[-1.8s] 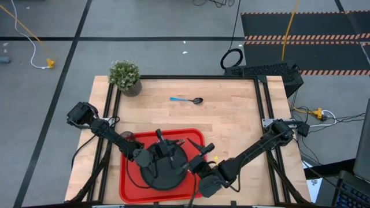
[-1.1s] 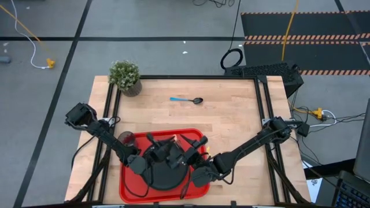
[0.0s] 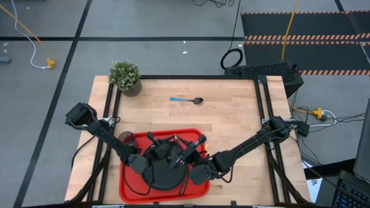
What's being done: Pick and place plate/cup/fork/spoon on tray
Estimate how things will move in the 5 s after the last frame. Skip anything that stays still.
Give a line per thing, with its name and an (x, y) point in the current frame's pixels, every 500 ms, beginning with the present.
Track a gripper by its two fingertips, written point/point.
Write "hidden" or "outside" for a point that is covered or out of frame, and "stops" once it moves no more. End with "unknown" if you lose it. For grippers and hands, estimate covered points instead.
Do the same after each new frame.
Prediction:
fork with peach handle: (175, 140) (181, 144) (183, 162) (192, 171) (195, 167) (194, 165) (191, 164) (189, 163) stops
robot's left gripper: (175, 136)/(177, 139) (166, 141)/(171, 150) (155, 173)/(153, 183) (157, 188)/(156, 193) (159, 173)/(158, 176) (151, 171)/(151, 171) (147, 166)/(147, 167) (153, 174)/(153, 174) (151, 178)/(151, 179) stops
robot's right gripper: (176, 135)/(177, 134) (181, 141)/(182, 140) (182, 160)/(183, 159) (189, 170)/(190, 170) (194, 163)/(195, 163) (192, 163)/(193, 163) (189, 162)/(190, 161) (187, 163)/(188, 162) (186, 160)/(187, 160) (186, 159)/(189, 158) (184, 170)/(186, 167)

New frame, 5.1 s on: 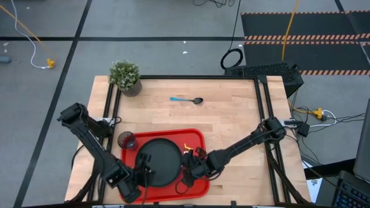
spoon with blue handle: (187, 100) (187, 100) (187, 100) (187, 100) (187, 100) (187, 100) (187, 100) (187, 101) (189, 105) (193, 112) (194, 112)
robot's left gripper: (155, 173)/(155, 174) (168, 141)/(168, 142) (182, 114)/(182, 116) (186, 99)/(187, 107) (188, 98)/(187, 106) (184, 92)/(184, 99) (181, 95)/(181, 102) (181, 100)/(181, 101) (183, 105)/(183, 105) (188, 110)/(188, 111) (195, 108)/(196, 114)
robot's right gripper: (184, 168)/(186, 164) (192, 160)/(193, 157) (208, 168)/(209, 164) (226, 157)/(227, 154) (231, 151)/(232, 149) (232, 151)/(233, 149) (230, 152)/(231, 150) (230, 153)/(231, 151) (229, 153)/(230, 151) stops

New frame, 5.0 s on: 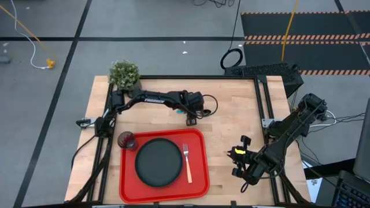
spoon with blue handle: (194, 112) (194, 112) (196, 113) (205, 110) (218, 128) (219, 132) (220, 135) (220, 136) (220, 137) (219, 139) (217, 149)
robot's left gripper: (195, 108)/(196, 114) (194, 110)/(194, 116) (196, 112)/(196, 112) (207, 108)/(207, 109) (220, 126)/(220, 126) (222, 130)/(222, 130) (223, 134)/(223, 134) (223, 135)/(223, 135) (222, 135)/(222, 137) (214, 133)/(215, 138) (211, 148)/(211, 153)
robot's right gripper: (227, 154)/(227, 152) (227, 155)/(227, 153) (224, 150)/(225, 148) (213, 139)/(214, 137) (212, 138)/(215, 132) (210, 141)/(213, 133) (209, 141)/(211, 133) (210, 138)/(210, 136) (210, 137)/(210, 137) (209, 142)/(209, 142) (211, 158)/(211, 158)

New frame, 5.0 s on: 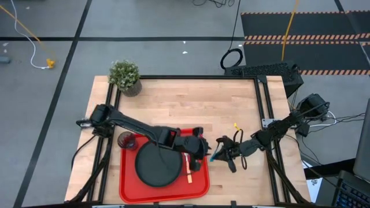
spoon with blue handle: (217, 149) (219, 155) (219, 156) (221, 157) (217, 150) (212, 141) (206, 132) (208, 135) stops
robot's left gripper: (211, 148)/(211, 153) (217, 157)/(217, 162) (220, 154)/(221, 163) (222, 159)/(222, 161) (220, 154)/(220, 155) (211, 131)/(211, 131) (207, 127)/(208, 127) stops
robot's right gripper: (211, 158)/(211, 158) (215, 165)/(215, 165) (215, 165)/(215, 165) (216, 163)/(216, 163) (215, 157)/(215, 153) (217, 137)/(219, 132) (210, 136)/(213, 130) (208, 132)/(211, 127) (208, 132)/(210, 128) (208, 131)/(209, 131) (206, 133)/(208, 128)

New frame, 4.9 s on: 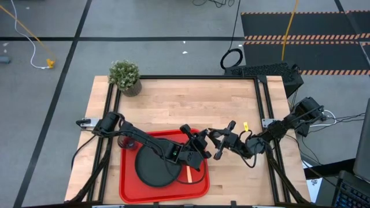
spoon with blue handle: (208, 135) (209, 135) (210, 137) (211, 139) (212, 136) (209, 126) (209, 124) (209, 127) stops
robot's left gripper: (207, 129)/(207, 129) (208, 130)/(208, 130) (206, 132)/(209, 138) (205, 138)/(208, 145) (207, 136)/(207, 136) (202, 125)/(202, 126) stops
robot's right gripper: (206, 133)/(208, 129) (206, 131)/(207, 130) (207, 132)/(207, 131) (209, 139)/(209, 139) (210, 136)/(210, 135) (212, 130)/(214, 126) (213, 129)/(216, 124) (210, 128)/(214, 124) stops

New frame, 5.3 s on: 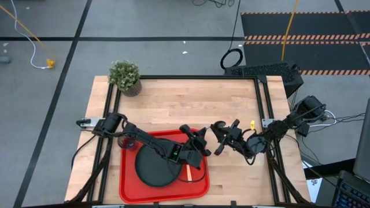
spoon with blue handle: (210, 128) (204, 139) (199, 151) (193, 162) (191, 169) (196, 169) (197, 165) (198, 162) stops
robot's left gripper: (205, 127)/(206, 128) (200, 135)/(204, 142) (178, 129)/(183, 138) (167, 138)/(171, 147) (148, 137)/(153, 145) stops
robot's right gripper: (211, 125)/(211, 125) (211, 127)/(211, 127) (206, 140)/(206, 140) (190, 161)/(190, 161) (187, 169)/(187, 169) (193, 163)/(193, 163) (195, 162)/(195, 162) (194, 158)/(194, 158) stops

